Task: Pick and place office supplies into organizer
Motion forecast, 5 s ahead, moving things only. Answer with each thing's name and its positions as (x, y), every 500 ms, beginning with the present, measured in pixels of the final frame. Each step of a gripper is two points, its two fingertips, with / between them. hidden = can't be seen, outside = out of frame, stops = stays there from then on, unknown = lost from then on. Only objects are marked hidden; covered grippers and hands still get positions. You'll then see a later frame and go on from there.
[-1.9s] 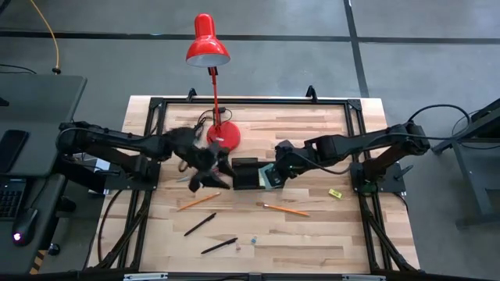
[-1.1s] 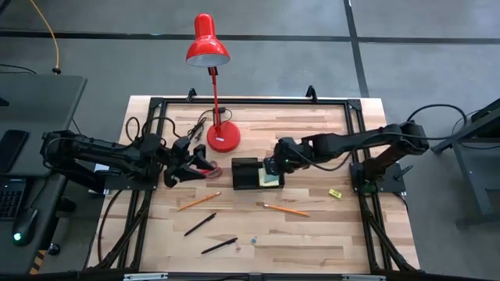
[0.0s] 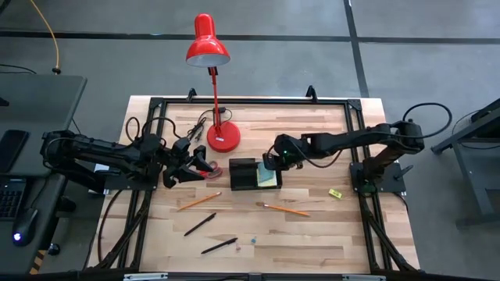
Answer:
robot's right gripper: (268, 169)/(268, 169) (267, 174)/(267, 174) (266, 174)/(266, 174) (263, 175)/(269, 175) (264, 174)/(275, 175) (263, 175)/(273, 176) (258, 190)/(269, 189) (255, 207)/(264, 204) (275, 218)/(283, 209) (297, 214)/(304, 203) (296, 222)/(300, 209)

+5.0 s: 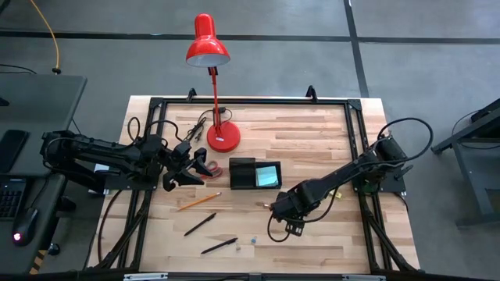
robot's left gripper: (212, 175)/(204, 183) (215, 170)/(209, 177) (217, 164)/(212, 172) stops
robot's right gripper: (296, 222)/(300, 209) (306, 216)/(309, 204) (300, 214)/(302, 207) (295, 217)/(298, 208) (298, 215)/(302, 206) (298, 219)/(301, 210) (299, 219)/(302, 211) (299, 214)/(301, 208) (297, 211)/(297, 210) (298, 209)/(298, 209) (295, 215)/(295, 215)

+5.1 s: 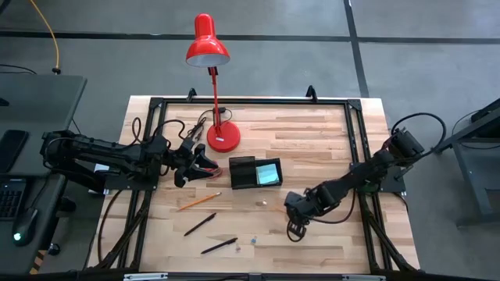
orange pencil: (283, 212) (262, 206) (244, 174) (236, 161) (232, 161) (228, 164) (226, 165) (229, 167) (237, 181) (245, 219) (239, 218)
robot's left gripper: (218, 168)/(213, 174) (218, 165)/(214, 172) (217, 157)/(213, 163) (217, 139)/(215, 144) (220, 140)/(219, 146) (222, 142)/(220, 148) (222, 140)/(220, 145) (225, 148)/(225, 148) (223, 148)/(223, 148) (224, 149)/(224, 149) (223, 152)/(223, 152)
robot's right gripper: (295, 219)/(295, 219) (273, 213)/(273, 213) (251, 185)/(251, 185) (239, 177)/(239, 177) (233, 177)/(233, 177) (231, 178)/(231, 178) (229, 180)/(229, 180) (230, 183)/(230, 183) (237, 191)/(241, 188) (241, 199)/(246, 197) (254, 223)/(261, 222)

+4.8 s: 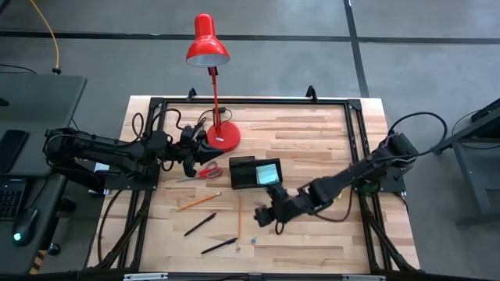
orange pencil: (240, 219) (238, 218) (238, 218) (238, 218) (238, 218) (238, 218) hidden hidden hidden hidden (238, 194)
robot's left gripper: (223, 152)/(223, 152) (223, 155)/(223, 155) (222, 158)/(222, 158) (214, 163)/(214, 163) (201, 152)/(201, 153) stops
robot's right gripper: (255, 218)/(260, 217) (241, 229)/(252, 229) (235, 211)/(244, 212) (224, 207)/(235, 204) (226, 216)/(238, 215) (229, 217)/(241, 215) (233, 221)/(242, 218) (239, 222)/(240, 221) (243, 220)/(243, 220) (252, 220)/(252, 220) (246, 203)/(246, 203)

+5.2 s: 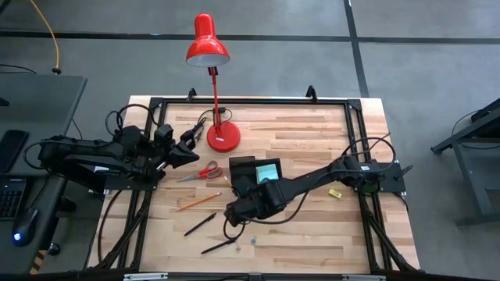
orange pencil: (238, 194) (230, 189) (210, 192) (198, 195) (208, 181) (211, 175) (212, 176) (212, 175) (212, 175) (212, 175) (217, 166)
robot's left gripper: (198, 157)/(198, 157) (208, 154)/(203, 161) (194, 141)/(187, 148) (187, 133)/(180, 140) (205, 144)/(200, 150) (205, 140)/(201, 145) (211, 145)/(208, 151) (215, 151)/(212, 155) (215, 158)/(215, 159) (215, 158)/(215, 158) (217, 150)/(217, 150)
robot's right gripper: (241, 200)/(241, 200) (240, 188)/(240, 188) (217, 204)/(217, 204) (195, 201)/(195, 201) (210, 177)/(210, 177) (210, 178)/(210, 178) (212, 178)/(212, 178) (211, 177)/(211, 177) (211, 179)/(211, 179) (211, 185)/(213, 183) (224, 207)/(230, 202)

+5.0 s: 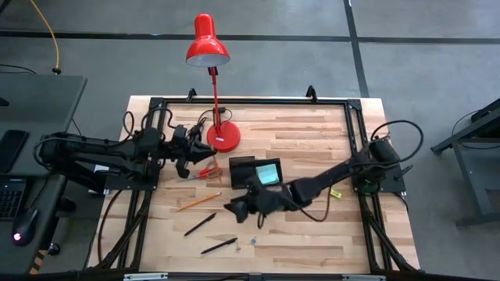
orange pencil: (217, 166) (223, 163) (229, 159) (234, 156) (235, 158) (240, 161) (249, 160) stops
robot's left gripper: (217, 150)/(217, 150) (228, 138)/(228, 139) (236, 141)/(236, 141) (239, 146)/(239, 146) (239, 147)/(239, 148) (236, 148)/(238, 154) (240, 156)/(239, 163) (228, 195)/(224, 199) (214, 221)/(212, 226) (216, 203)/(216, 209) (207, 186)/(208, 192)
robot's right gripper: (224, 207)/(230, 202) (245, 226)/(251, 222) (248, 228)/(254, 223) (248, 229)/(254, 224) (246, 224)/(253, 220) (246, 223)/(252, 219) (245, 223)/(252, 219) (247, 229)/(254, 224) (253, 237)/(260, 231) (262, 243)/(268, 236) (265, 244)/(270, 237)

